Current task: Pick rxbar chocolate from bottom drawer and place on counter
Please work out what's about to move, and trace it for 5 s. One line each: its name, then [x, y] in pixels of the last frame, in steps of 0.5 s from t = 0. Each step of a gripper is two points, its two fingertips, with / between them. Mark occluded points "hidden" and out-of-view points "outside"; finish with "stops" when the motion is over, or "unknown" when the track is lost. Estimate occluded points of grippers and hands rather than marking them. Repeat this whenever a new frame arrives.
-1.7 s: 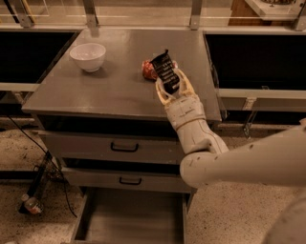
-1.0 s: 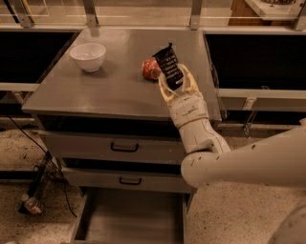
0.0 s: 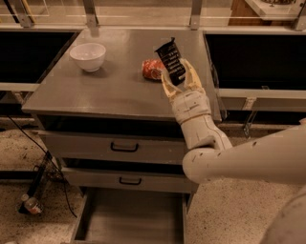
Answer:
black rxbar chocolate bar: [173, 62] [187, 51] [201, 40] [216, 29] [231, 19] [239, 13] [233, 10] [230, 6] [232, 5] stops
robot gripper: [164, 71]/[183, 60] [178, 59]/[197, 48] [192, 47]/[211, 36] [206, 36]/[225, 25] [221, 27]/[241, 15] [229, 20]/[250, 8] [222, 16]/[245, 3] [217, 11]/[242, 0] [220, 8]/[246, 0] [222, 5]/[249, 0] [222, 4]/[248, 0]

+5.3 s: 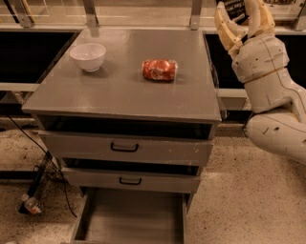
black rxbar chocolate bar: [232, 3] [217, 7] [209, 14] [202, 18] [193, 16] [192, 16] [187, 19] [186, 20] [189, 19] [184, 21] [184, 21]
robot gripper: [220, 3]/[247, 0] [211, 7]/[233, 0] [204, 12]/[225, 5] [197, 16]/[217, 11] [188, 13]/[207, 11] [187, 14]/[206, 10] [182, 17]/[202, 11] [181, 19]/[200, 12] [186, 18]/[203, 11] [184, 20]/[199, 16] [183, 20]/[197, 17]

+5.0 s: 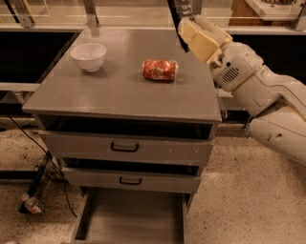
black rxbar chocolate bar: [184, 21] [171, 25] [159, 30] [146, 36] [144, 38] [138, 49] [134, 58] [133, 66] [131, 73] [130, 74] [126, 77]
robot gripper: [183, 20]/[197, 17] [171, 26]/[185, 21] [160, 31]/[173, 26] [147, 38]/[159, 32] [145, 40]/[158, 34] [139, 51]/[151, 45] [135, 61]/[147, 54] [133, 68]/[145, 61] [132, 75]/[144, 68] [131, 76]/[142, 69] [125, 79]/[137, 71]

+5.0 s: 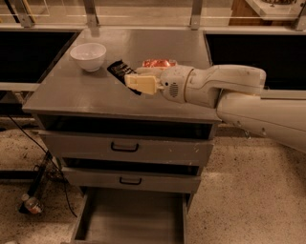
black rxbar chocolate bar: [126, 77] [123, 80] [119, 83] [116, 86] [113, 90] [108, 94] [106, 95] [104, 99] [104, 99] [106, 100] [107, 100]
robot gripper: [125, 79]/[137, 71] [122, 82]/[133, 73] [118, 85]/[129, 75] [115, 89]/[125, 77] [111, 92]/[121, 81] [106, 96]/[115, 85] [104, 98]/[112, 86] [101, 101]/[109, 89] [101, 101]/[109, 89] [100, 106]/[116, 84] [100, 112]/[122, 79]

